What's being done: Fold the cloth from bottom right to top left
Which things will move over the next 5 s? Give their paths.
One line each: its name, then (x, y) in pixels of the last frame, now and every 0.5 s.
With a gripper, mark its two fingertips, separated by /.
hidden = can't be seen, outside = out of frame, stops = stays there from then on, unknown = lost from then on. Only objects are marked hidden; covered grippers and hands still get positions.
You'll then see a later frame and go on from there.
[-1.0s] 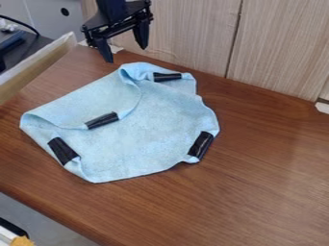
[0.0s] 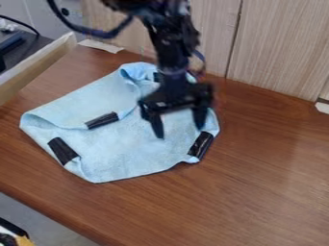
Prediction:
light blue cloth with black tape: (125, 125) (125, 125) (126, 125) (125, 125) (109, 117) (104, 107) (96, 107) (93, 107) stops
black robot gripper: (161, 138)/(199, 129) (176, 151)/(200, 147) (190, 164)/(202, 164) (187, 160)/(196, 161) (169, 114)/(178, 112) (123, 81)/(132, 79) (94, 90)/(102, 87) (89, 96)/(98, 95) (84, 87)/(104, 82) (79, 77)/(110, 70) (77, 71)/(114, 63)

